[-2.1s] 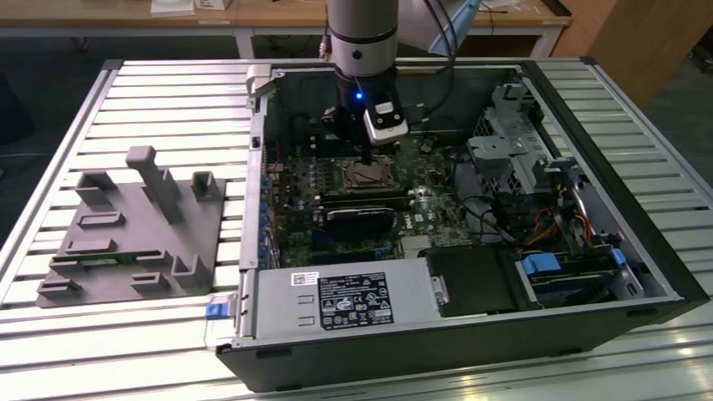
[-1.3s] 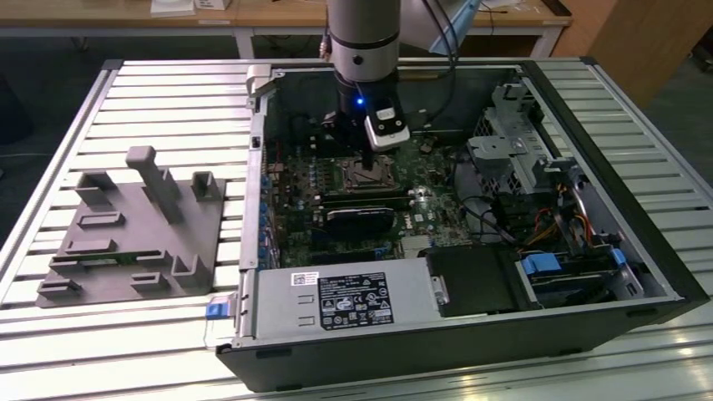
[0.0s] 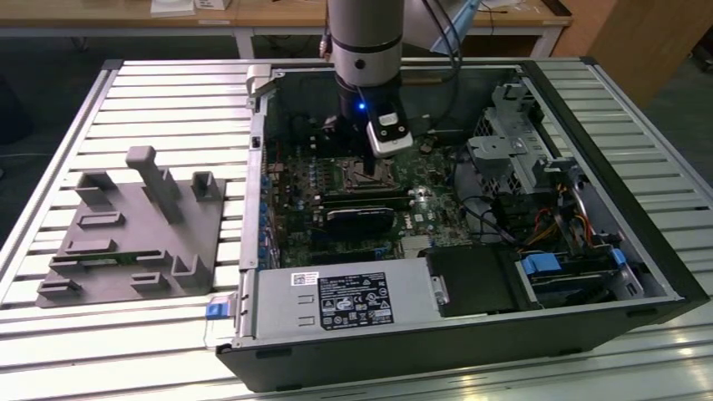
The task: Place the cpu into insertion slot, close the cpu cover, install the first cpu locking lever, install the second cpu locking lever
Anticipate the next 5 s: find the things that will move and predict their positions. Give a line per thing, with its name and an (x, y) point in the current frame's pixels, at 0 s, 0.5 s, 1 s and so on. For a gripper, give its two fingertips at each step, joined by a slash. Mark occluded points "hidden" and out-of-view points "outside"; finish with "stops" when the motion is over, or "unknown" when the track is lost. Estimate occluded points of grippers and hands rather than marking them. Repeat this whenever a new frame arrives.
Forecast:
gripper: (370, 177)/(370, 177) (371, 181)/(371, 181) (371, 182)/(371, 182) (369, 184)/(369, 184) (363, 187)/(362, 186) (359, 190)/(359, 190) (358, 192)/(358, 191) (357, 191)/(357, 191) (356, 193)/(356, 193) stops

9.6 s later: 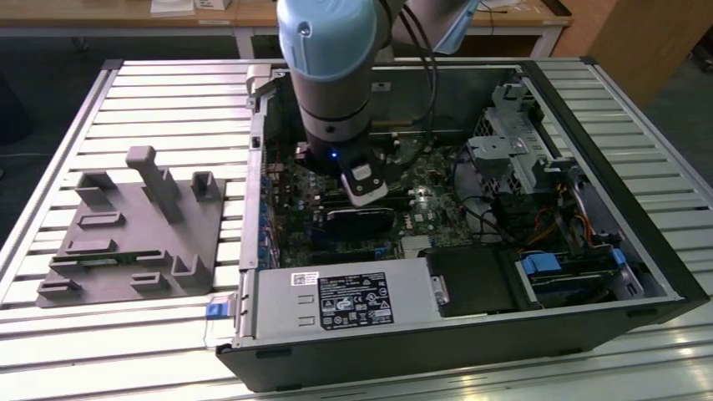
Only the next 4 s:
gripper: (344, 188)/(344, 188) (346, 193)/(346, 193) (351, 195)/(350, 195) (354, 194)/(354, 194) (356, 191)/(356, 191) (362, 188)/(361, 188) (370, 187)/(369, 187) (374, 183)/(374, 183) (373, 177)/(373, 177)

